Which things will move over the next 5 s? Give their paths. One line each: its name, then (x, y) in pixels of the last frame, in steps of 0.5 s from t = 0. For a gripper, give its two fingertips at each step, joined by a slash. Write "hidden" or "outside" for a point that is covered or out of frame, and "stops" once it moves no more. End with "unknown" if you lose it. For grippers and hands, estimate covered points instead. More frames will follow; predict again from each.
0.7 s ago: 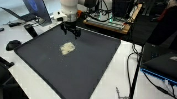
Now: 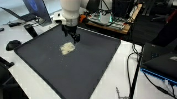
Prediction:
gripper: (66, 36)/(75, 43) (69, 40)/(76, 47) (70, 42)/(76, 49) (66, 39)/(73, 44) (64, 35)/(71, 39) (65, 36)/(73, 38) (57, 30)/(65, 30) (53, 27)/(60, 27) (50, 31)/(57, 30) (47, 36)/(55, 35) (50, 39)/(59, 39)

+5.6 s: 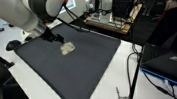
gripper: (52, 41)/(62, 42) (53, 41)/(63, 44) (54, 42)/(64, 48) (55, 45)/(62, 52) (57, 43)/(64, 52) (60, 38)/(66, 47) (61, 39)/(67, 47) (60, 35)/(68, 41) (61, 30)/(70, 34) stops

